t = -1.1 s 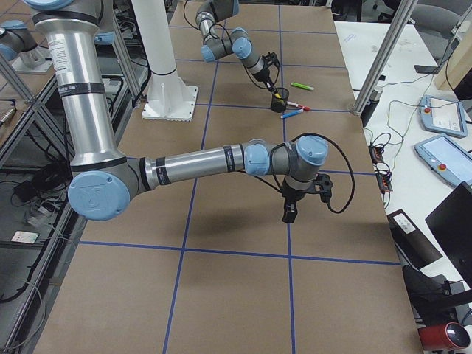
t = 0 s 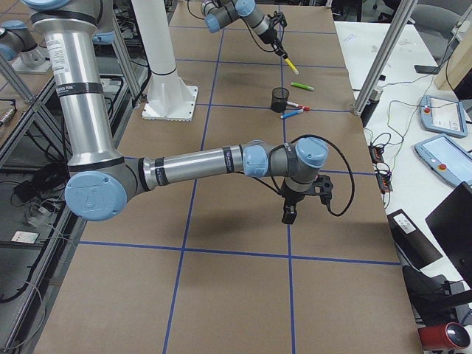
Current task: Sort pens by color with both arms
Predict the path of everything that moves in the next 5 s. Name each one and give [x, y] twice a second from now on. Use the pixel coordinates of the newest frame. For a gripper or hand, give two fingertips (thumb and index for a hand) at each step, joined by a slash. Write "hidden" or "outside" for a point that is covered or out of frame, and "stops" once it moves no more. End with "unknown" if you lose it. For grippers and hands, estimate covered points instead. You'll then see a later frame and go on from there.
yellow highlighter pen: [291, 66] [301, 65] [310, 65] [313, 68] [308, 74] [304, 80] stops
human hand: outside outside outside outside outside outside outside [56, 251]/[56, 262] [64, 247]/[63, 259] [73, 242]/[71, 256] outside
robot's left gripper: [286, 57]/[286, 59] [301, 59]/[302, 61] [310, 59]/[311, 61] [306, 64]/[307, 65] [301, 67]/[302, 69] [299, 62]/[302, 70] [302, 41]/[304, 52] [298, 6]/[299, 15] outside outside outside

